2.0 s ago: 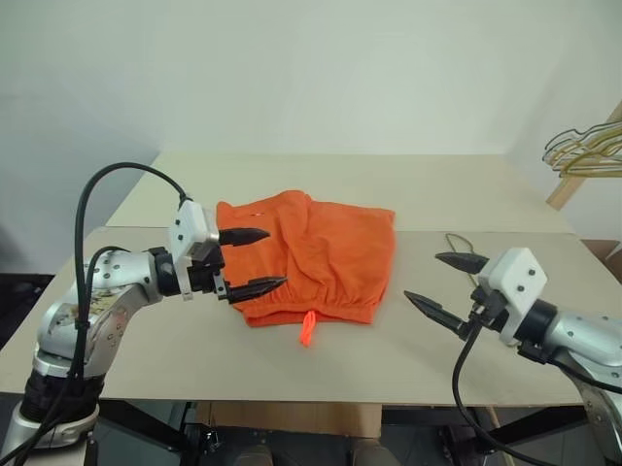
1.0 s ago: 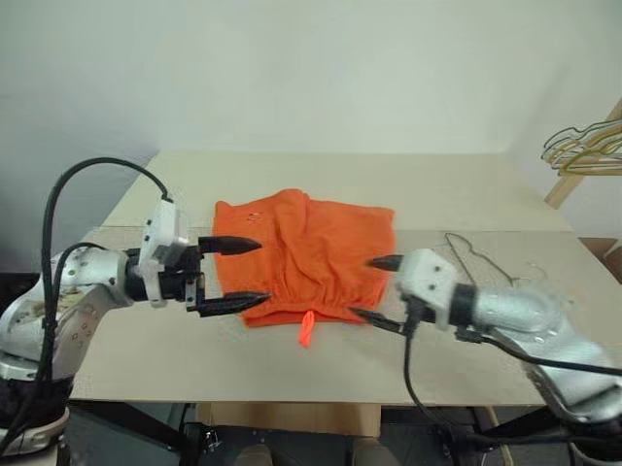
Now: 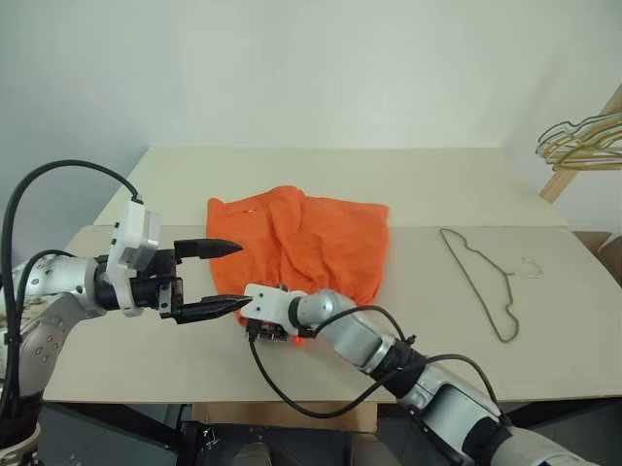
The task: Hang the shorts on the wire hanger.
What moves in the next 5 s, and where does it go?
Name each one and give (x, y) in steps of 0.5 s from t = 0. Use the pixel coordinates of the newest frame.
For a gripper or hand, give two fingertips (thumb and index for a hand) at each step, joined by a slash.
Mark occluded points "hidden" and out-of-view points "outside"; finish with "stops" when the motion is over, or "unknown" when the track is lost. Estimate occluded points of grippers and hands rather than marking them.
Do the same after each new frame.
orange shorts: (299, 255) (301, 255) (341, 273) (342, 277) (342, 280) (346, 282) (344, 287) (345, 279) (346, 271) (339, 269) (326, 278)
olive green wire hanger: (489, 282) (491, 282) (491, 282) (487, 280) (481, 281) (475, 277) (460, 271) (459, 265) (459, 260) stops
left gripper: (243, 249)/(253, 298) (242, 249)/(253, 298) (236, 258)/(244, 307) (228, 266)/(221, 306) (244, 262)/(231, 290) (249, 273)/(247, 278) (252, 269)/(250, 274) (247, 270)/(246, 275) (243, 271)/(242, 275) (230, 285)/(229, 289) (211, 317)/(210, 322)
right gripper: (272, 309)/(266, 324) (276, 311)/(274, 316) (364, 338)/(365, 345) (380, 340)/(382, 349) (383, 341)/(384, 349) (386, 344)/(387, 353) (388, 328)/(388, 382) (386, 331)/(385, 366) (384, 334)/(382, 349) (386, 331)/(386, 338) (383, 326)/(386, 335)

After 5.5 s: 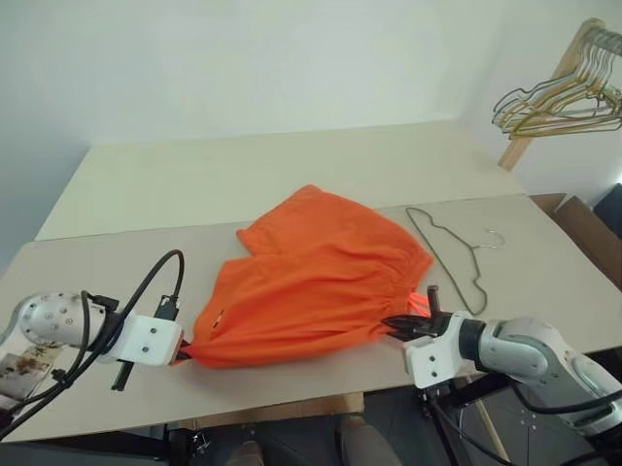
orange shorts: (313, 286) (313, 278) (330, 144) (336, 95) (305, 202) (275, 294) (278, 304) (282, 314) (286, 319) stops
olive green wire hanger: (457, 256) (464, 259) (460, 256) (452, 254) (440, 259) (434, 262) (445, 266) (456, 270) (466, 273) stops
left gripper: (192, 349)/(191, 355) (199, 319)/(197, 326) (241, 66)/(241, 71) (241, 45)/(241, 51) (210, 230)/(209, 237) (190, 396)/(188, 402) (201, 393)/(196, 423) (213, 390)/(205, 444) (214, 353)/(200, 425) (279, 207)/(295, 250) (316, 218)/(329, 264)
right gripper: (381, 320)/(386, 332) (397, 309)/(402, 320) (411, 92)/(411, 98) (431, 88)/(430, 95) (389, 203)/(392, 212) (353, 295)/(360, 306) (375, 309)/(383, 333) (397, 323)/(406, 361) (441, 320)/(441, 361) (501, 291)/(481, 298) (492, 304)/(490, 308)

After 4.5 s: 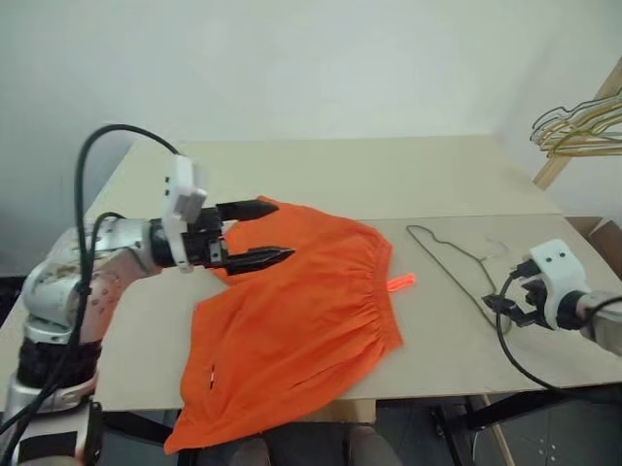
orange shorts: (285, 319) (286, 318) (288, 317) (274, 325) (254, 332) (245, 340) (244, 342) (244, 341) (246, 339) (264, 335) (266, 334)
olive green wire hanger: (466, 272) (467, 272) (509, 260) (462, 187) (390, 228) (377, 221) (374, 216) (366, 219) (353, 213) (357, 228) (357, 228)
left gripper: (279, 207)/(295, 250) (316, 218)/(329, 264) (316, 217)/(331, 262) (329, 187)/(339, 230) (324, 195)/(327, 236) (331, 244)/(330, 277) (326, 260)/(325, 266) (318, 253)/(317, 258) (301, 245)/(300, 250) (299, 254)/(298, 258) (300, 254)/(299, 258)
right gripper: (501, 291)/(481, 298) (492, 304)/(490, 308) (504, 305)/(502, 309) (495, 243)/(493, 248) (449, 222)/(450, 227) (438, 208)/(439, 214) (437, 203)/(437, 210) (431, 206)/(427, 231) (430, 215)/(419, 262) (425, 224)/(418, 265) (411, 253)/(409, 263)

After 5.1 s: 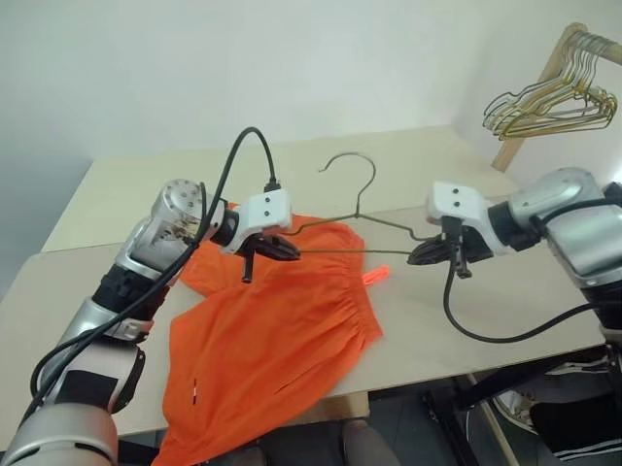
orange shorts: (266, 334) (269, 332) (271, 329) (275, 329) (279, 327) (283, 326) (276, 328) (261, 330) (248, 330) (246, 328) (240, 328)
olive green wire hanger: (358, 228) (386, 241) (456, 289) (455, 300) (450, 292) (451, 290) (439, 287) (419, 290) (412, 295) (408, 291) (406, 292)
left gripper: (300, 254)/(299, 258) (290, 216)/(294, 251) (286, 218)/(290, 263) (290, 224)/(294, 269) (288, 228)/(292, 273) (283, 231)/(287, 278) (279, 236)/(283, 282) (275, 238)/(280, 284) stops
right gripper: (408, 258)/(407, 262) (428, 291)/(428, 295) (472, 360)/(473, 364) (471, 372)/(471, 376) (468, 360)/(468, 363) (471, 355)/(471, 359) (458, 352)/(458, 355) (439, 353)/(439, 357) (433, 356)/(434, 360) (424, 348)/(424, 351) (421, 349)/(422, 352)
human hand: outside outside outside outside outside (35, 187)/(52, 194) (38, 189)/(56, 196) outside (64, 182)/(74, 189) stops

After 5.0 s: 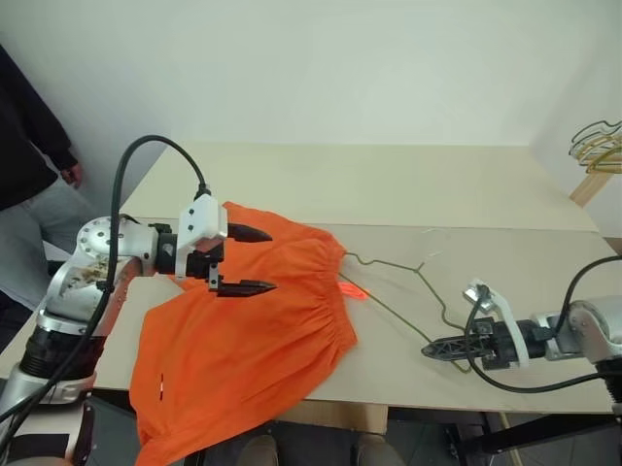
orange shorts: (240, 328) (238, 329) (236, 329) (235, 329) (237, 328) (248, 319) (249, 316) (231, 333) stops
olive green wire hanger: (406, 292) (392, 294) (376, 289) (368, 272) (359, 270) (358, 244) (346, 232) (312, 250) (311, 247) (318, 239) (326, 232)
left gripper: (273, 239)/(277, 285) (272, 242)/(276, 289) (273, 245)/(277, 291) (274, 244)/(278, 291) (274, 243)/(279, 289) (275, 242)/(280, 288) (277, 188)/(276, 238) (273, 213)/(255, 254) (264, 249)/(249, 274) (269, 249)/(261, 267) (275, 249)/(272, 259)
right gripper: (421, 349)/(422, 352) (406, 352)/(407, 355) (387, 347)/(388, 350) (373, 326)/(373, 330) (363, 325)/(363, 328) (356, 293)/(356, 296) (357, 293)/(358, 296) (354, 292)/(354, 296) (366, 288)/(363, 293) (411, 285)/(397, 295) (457, 281)/(431, 298)
human hand: (67, 183)/(76, 187) (64, 183)/(72, 189) (63, 183)/(71, 189) (60, 183)/(69, 190) (59, 183)/(67, 190) (58, 183)/(66, 190) (37, 193)/(45, 200) (14, 201)/(25, 208) (6, 205)/(16, 212) outside outside

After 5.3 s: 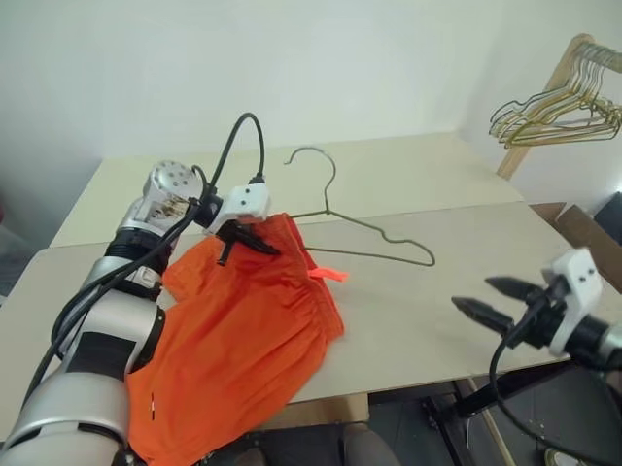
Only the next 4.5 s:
orange shorts: (230, 336) (234, 332) (238, 330) (251, 328) (297, 330) (315, 336) (318, 338) (319, 339) stops
olive green wire hanger: (330, 227) (336, 218) (334, 216) (329, 214) (320, 228) (315, 243) (313, 247) (314, 247) (315, 252) (319, 270)
left gripper: (279, 249)/(279, 254) (287, 243)/(287, 247) (286, 242)/(286, 246) (282, 240)/(282, 244) (274, 248)/(274, 252) (271, 256)/(271, 260) (269, 256)/(269, 260) (272, 256)/(272, 260) (269, 260)/(269, 264) (266, 261)/(265, 266)
right gripper: (484, 280)/(451, 299) (364, 320)/(341, 336) (336, 320)/(317, 333) (339, 314)/(333, 318) (389, 293)/(387, 296) (406, 292)/(405, 296) (410, 297)/(409, 300) stops

